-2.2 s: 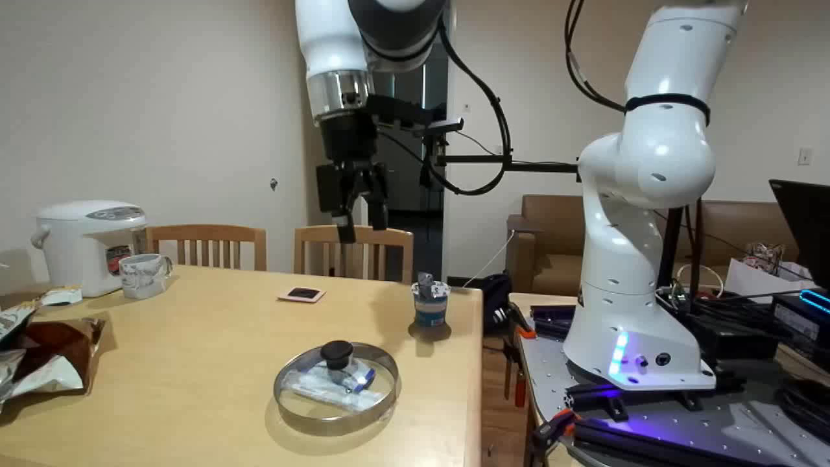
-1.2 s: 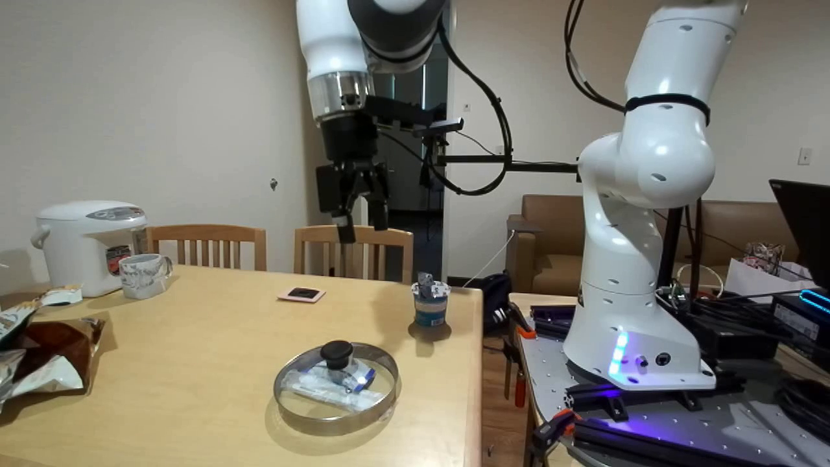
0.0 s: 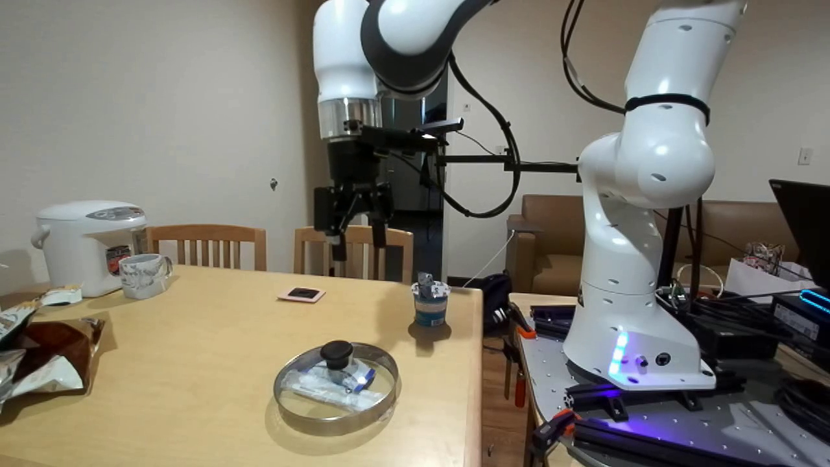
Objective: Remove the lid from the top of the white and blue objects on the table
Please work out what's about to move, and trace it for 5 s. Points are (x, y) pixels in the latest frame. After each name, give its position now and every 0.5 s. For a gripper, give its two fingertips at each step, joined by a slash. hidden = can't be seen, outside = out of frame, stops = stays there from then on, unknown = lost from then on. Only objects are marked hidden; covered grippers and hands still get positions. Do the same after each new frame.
glass lid with black knob: (337, 387) (337, 387) (337, 387) (337, 387) (337, 387) (337, 387) (337, 387) (337, 387) (334, 389) (330, 380) (316, 365)
gripper: (379, 248)/(342, 261) (378, 265)/(347, 286) (356, 273)/(325, 294) (354, 285)/(323, 306) (354, 297)/(322, 320) (344, 310)/(311, 334) (351, 330)/(319, 357) (354, 344)/(319, 372) (349, 356)/(325, 373) (348, 351)/(324, 367) (332, 328)/(307, 342)

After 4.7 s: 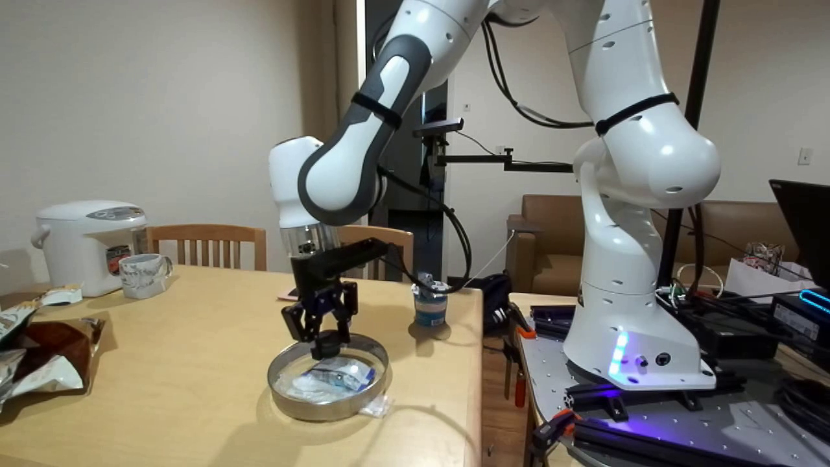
glass lid with black knob: (328, 375) (309, 360) (292, 341) (272, 315) (260, 319) (249, 322) (240, 324) (242, 323) (245, 323) (229, 326) (211, 330)
gripper: (345, 343)/(320, 358) (325, 326)/(299, 340) (309, 312)/(285, 325) (290, 287)/(264, 299) (269, 293)/(243, 306) (261, 296)/(234, 309) (260, 296)/(233, 309) (261, 295)/(233, 308) (264, 295)/(236, 308) (258, 298)/(229, 312) (234, 298)/(202, 311)

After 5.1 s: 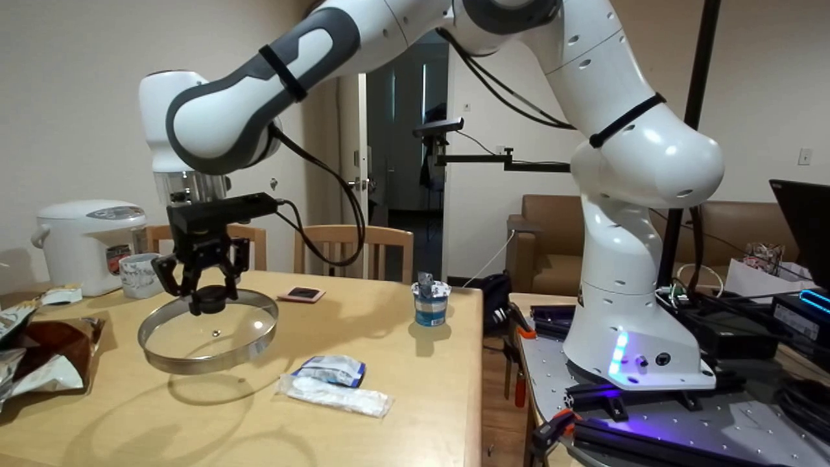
glass lid with black knob: (209, 331) (216, 327) (233, 309) (243, 292) (246, 291) (244, 300) (244, 325) (245, 350) (244, 356) stops
gripper: (232, 299)/(200, 313) (238, 298)/(206, 313) (254, 276)/(223, 289) (261, 261)/(231, 274) (266, 260)/(236, 273) (260, 266)/(231, 278) (251, 288)/(221, 299) (261, 319)/(232, 333) (267, 330)/(239, 344) (261, 326)/(233, 339) (260, 326)/(232, 339)

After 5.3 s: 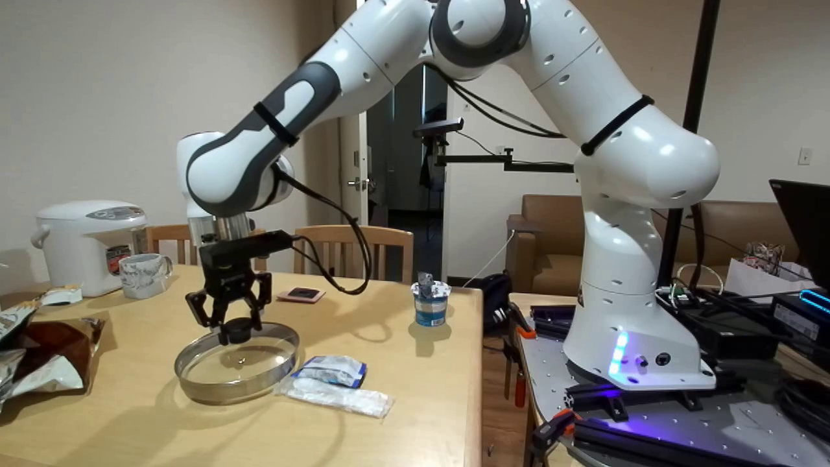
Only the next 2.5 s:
gripper: (257, 330)/(228, 343) (254, 329)/(216, 344) (257, 324)/(207, 341) (288, 298)/(240, 312) (314, 278)/(266, 292) (346, 272)/(307, 290)

